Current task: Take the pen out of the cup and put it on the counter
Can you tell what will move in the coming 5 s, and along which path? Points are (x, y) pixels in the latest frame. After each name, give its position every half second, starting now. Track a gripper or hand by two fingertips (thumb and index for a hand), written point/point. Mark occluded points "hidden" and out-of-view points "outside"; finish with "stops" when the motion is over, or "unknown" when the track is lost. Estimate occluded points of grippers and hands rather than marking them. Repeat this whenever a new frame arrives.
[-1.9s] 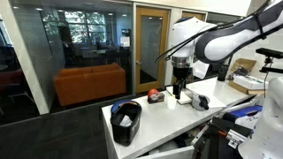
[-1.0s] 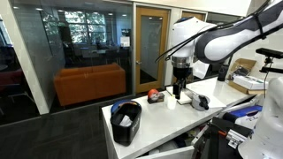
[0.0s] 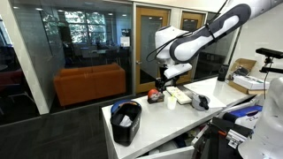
gripper: (173, 86)/(162, 92) (176, 89)/(163, 93) (173, 88)/(161, 91) (172, 85)/(161, 87) (172, 84)/(161, 86) (172, 85)/(161, 87) (173, 92)/(162, 94) (174, 93)/(164, 92) (176, 91)/(166, 91) (178, 92)/(168, 92) (177, 93)/(168, 93)

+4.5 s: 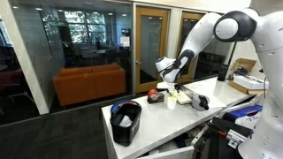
yellow pen: (172, 101) (172, 101) (172, 101) (172, 101) (172, 101) (172, 99) (172, 95) (171, 88) (167, 85) (165, 87) (167, 92)
human hand on the right: outside outside outside outside outside outside outside outside outside (5, 123)/(3, 125) (74, 102)/(73, 104)
gripper: (178, 92)/(168, 92) (177, 93)/(168, 93) (178, 94)/(168, 95) (177, 95)/(171, 96) (175, 96)/(173, 96) (174, 95)/(173, 95) (174, 87)/(172, 87) (174, 82)/(172, 82) (167, 78)/(165, 78) (162, 82)/(161, 82) (161, 89)/(160, 89)

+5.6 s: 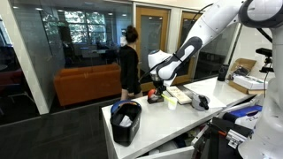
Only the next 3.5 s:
yellow pen: (168, 99) (167, 104) (168, 107) (167, 111) (166, 114) (168, 112) stops
human hand on the right: (133, 94)/(132, 96) outside (183, 83)/(183, 85) (200, 78)/(199, 81) (214, 75)/(213, 77) outside outside outside
gripper: (161, 97)/(160, 98) (160, 103)/(160, 104) (162, 106)/(161, 107) (162, 108)/(162, 109) (162, 107)/(161, 110) (163, 104)/(160, 111) (163, 99)/(157, 105) (165, 95)/(157, 100)

